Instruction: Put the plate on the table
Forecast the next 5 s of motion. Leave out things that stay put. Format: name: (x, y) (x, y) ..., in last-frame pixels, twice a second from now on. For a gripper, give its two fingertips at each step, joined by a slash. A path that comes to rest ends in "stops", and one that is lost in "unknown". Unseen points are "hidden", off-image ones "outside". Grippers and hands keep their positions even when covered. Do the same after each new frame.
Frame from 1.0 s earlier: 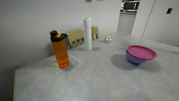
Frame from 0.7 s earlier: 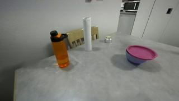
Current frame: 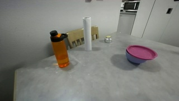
pink plate: (142, 52) (142, 52) (142, 52) (142, 52) (142, 52) (142, 52) (142, 52) (142, 52) (140, 52) (137, 51) (137, 50)
gripper: outside (155, 25)/(146, 25) (151, 37)/(137, 39) (150, 38)/(138, 41) (145, 46)/(134, 51) (141, 51)/(130, 55) (141, 52)/(129, 55) (137, 51)/(125, 53) (132, 53)/(121, 55) (127, 52)/(122, 53) (124, 52)/(123, 52)

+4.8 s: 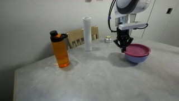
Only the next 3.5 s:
pink plate: (137, 50) (138, 51) (130, 57) (123, 62) (123, 66) (122, 68) (121, 69) (121, 69)
gripper: (125, 52)/(123, 52) (125, 51)/(124, 51) (120, 50)/(118, 51) (112, 57)/(110, 58) (113, 62)/(111, 63) (114, 66)/(112, 67) (115, 53)/(109, 58) (125, 34)/(117, 39)

